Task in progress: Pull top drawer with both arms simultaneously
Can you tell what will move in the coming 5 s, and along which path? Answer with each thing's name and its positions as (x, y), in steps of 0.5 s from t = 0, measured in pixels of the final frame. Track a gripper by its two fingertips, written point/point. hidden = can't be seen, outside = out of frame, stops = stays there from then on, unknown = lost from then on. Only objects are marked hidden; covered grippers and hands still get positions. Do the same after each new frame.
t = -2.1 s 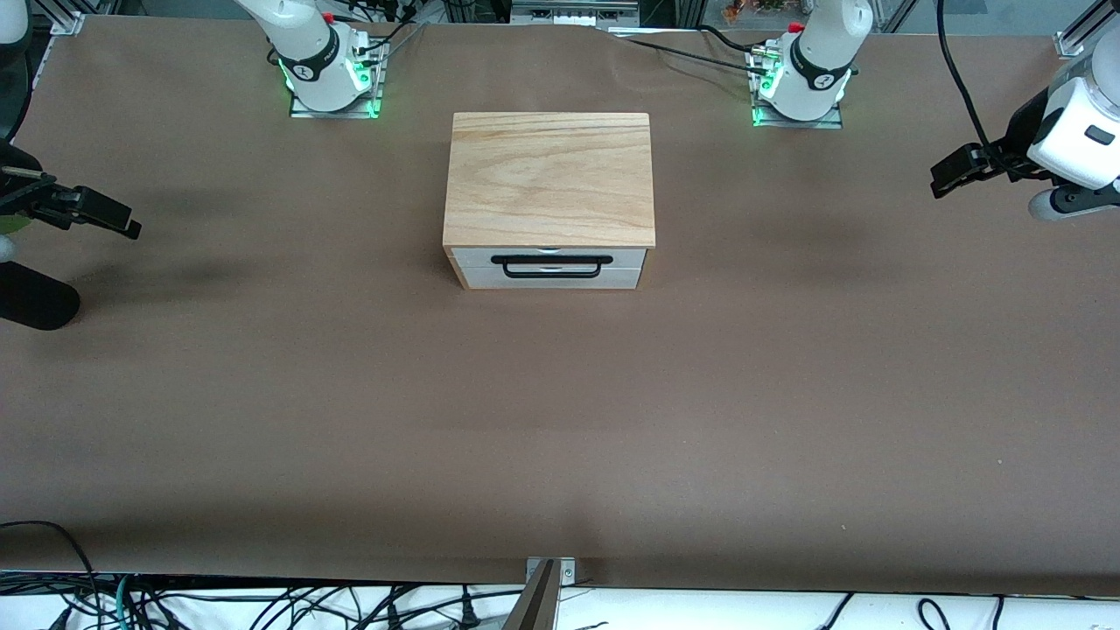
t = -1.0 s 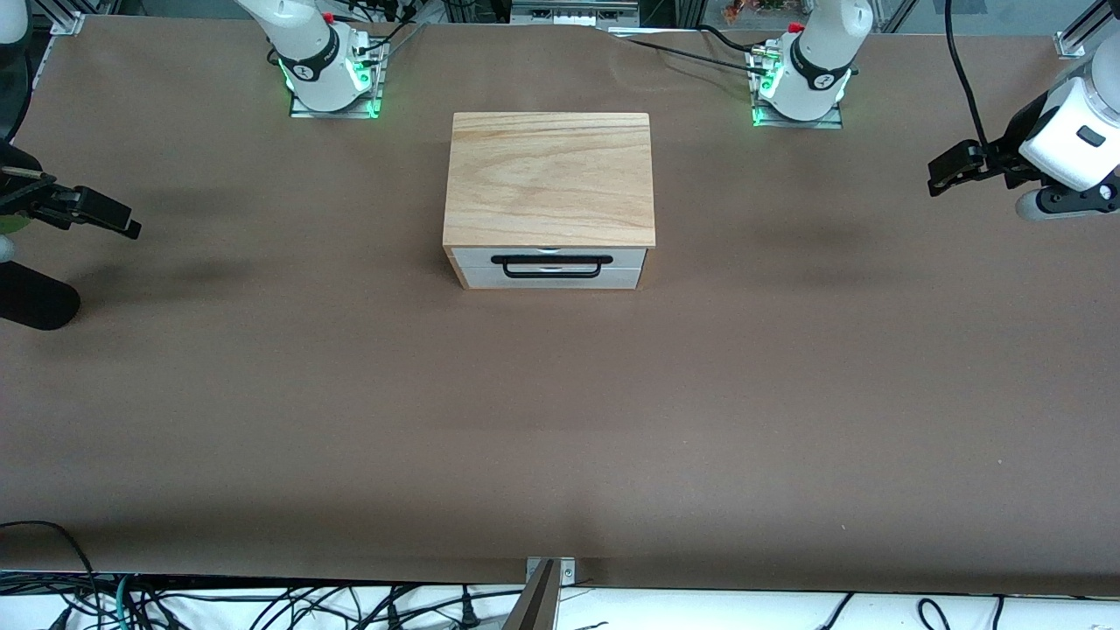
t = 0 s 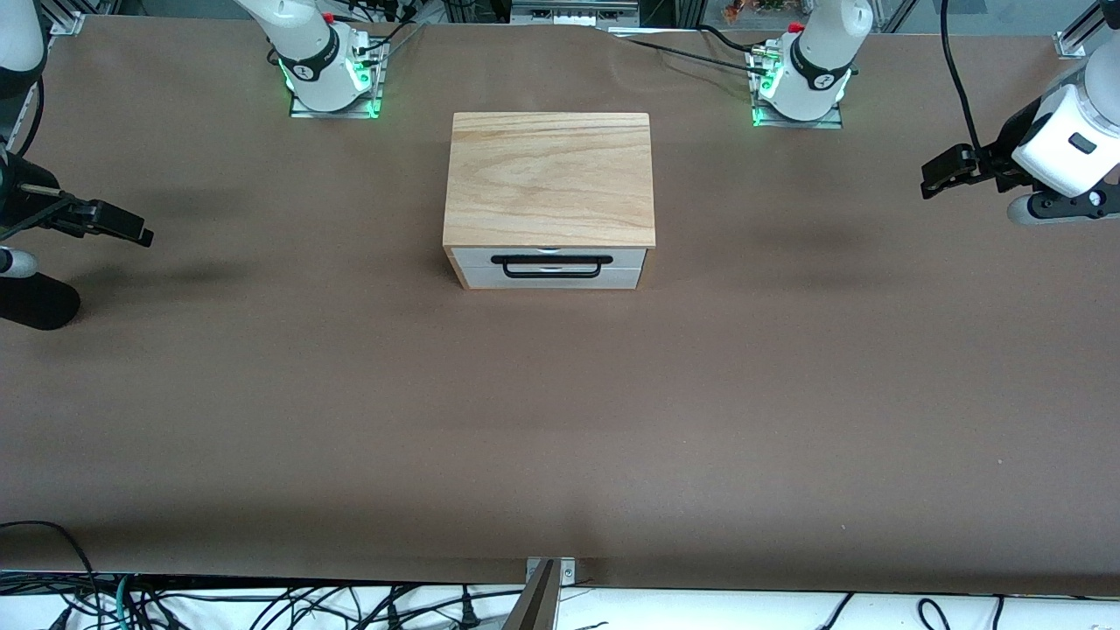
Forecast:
robot's left gripper: (925, 190)/(994, 185) (925, 190)/(994, 185) (920, 191)/(988, 186) (868, 227)/(925, 225) (800, 266)/(842, 267) (707, 290)/(731, 299) (630, 298)/(638, 312) (582, 266)/(588, 285) stops
robot's right gripper: (86, 232)/(147, 240) (92, 233)/(152, 241) (148, 244)/(196, 248) (285, 255)/(322, 248) (398, 278)/(415, 260) (492, 297)/(496, 275) (517, 284)/(518, 265) (523, 270)/(522, 262) stops

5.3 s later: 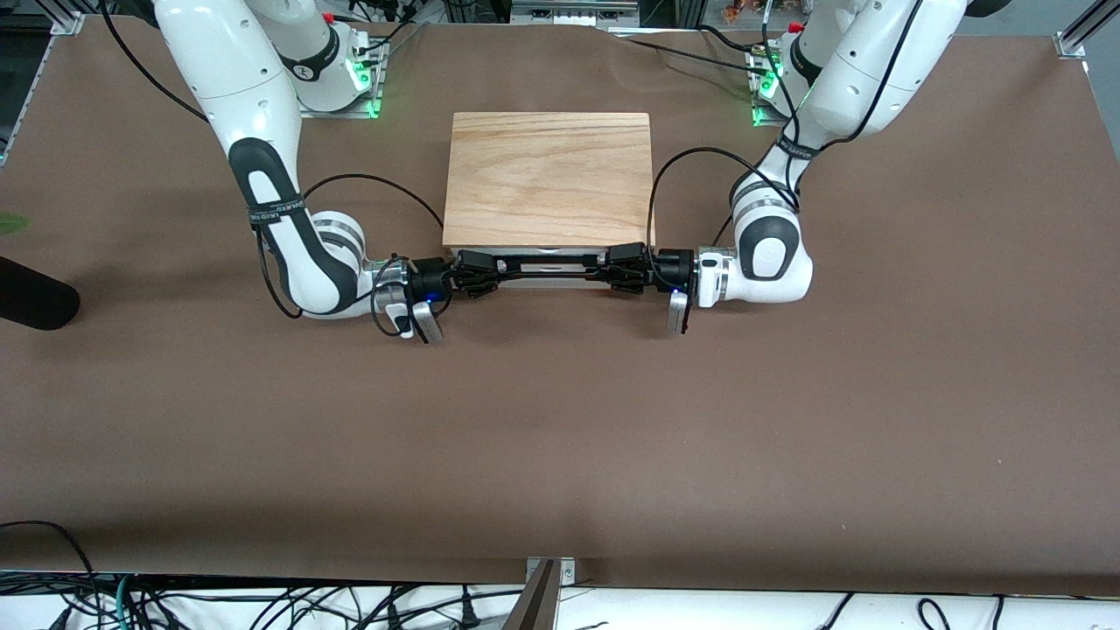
white-fronted wooden top drawer: (549, 203) (549, 203) (549, 208) (548, 214) (548, 221) (548, 244) (548, 260) (548, 267) (550, 278) stops
robot's left gripper: (583, 261)/(585, 275) (583, 265)/(584, 269) (583, 265)/(584, 270) (585, 268)/(585, 273) (585, 289)/(586, 293) (584, 313)/(584, 317) (584, 331)/(584, 335) (583, 341)/(583, 345) (609, 369)/(612, 377) (624, 372)/(631, 389) (630, 357)/(637, 374)
robot's right gripper: (523, 270)/(523, 265) (523, 269)/(523, 265) (523, 270)/(522, 265) (525, 274)/(524, 269) (525, 294)/(524, 289) (522, 316)/(521, 312) (520, 333)/(520, 330) (519, 342)/(519, 339) (488, 356)/(481, 342) (479, 358)/(470, 337) (424, 363)/(428, 340)

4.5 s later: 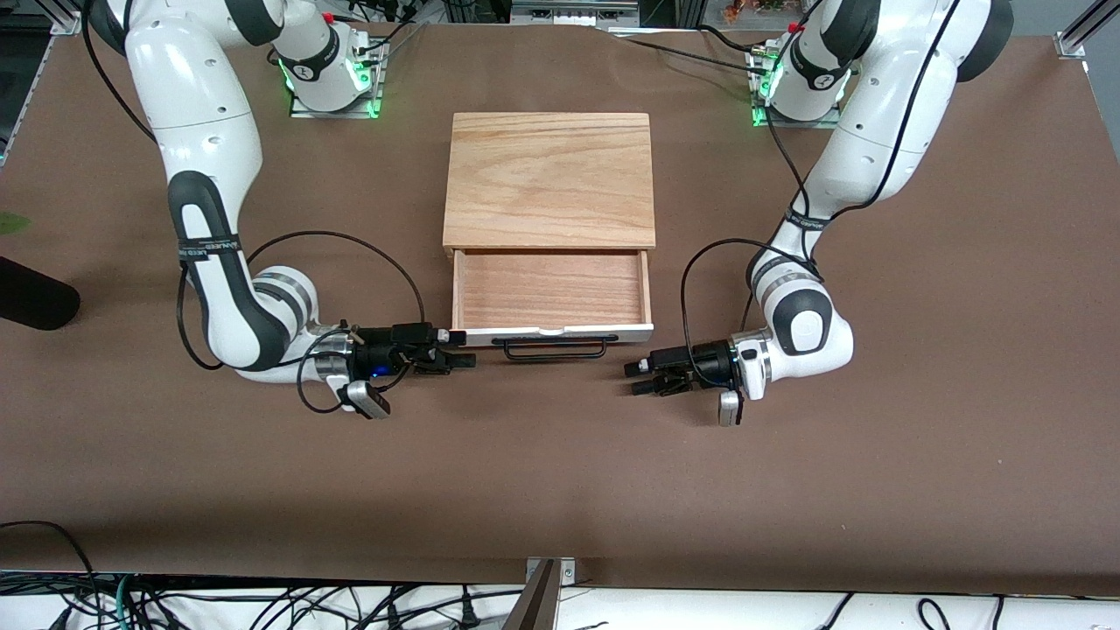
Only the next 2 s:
robot's left gripper: (624, 372)/(631, 389) (630, 357)/(637, 373) (675, 311)/(695, 332) (758, 235)/(800, 256) (853, 182)/(913, 200)
robot's right gripper: (478, 358)/(469, 337) (422, 363)/(426, 340) (310, 371)/(339, 341) (187, 341)/(241, 315) (120, 247)/(184, 242)

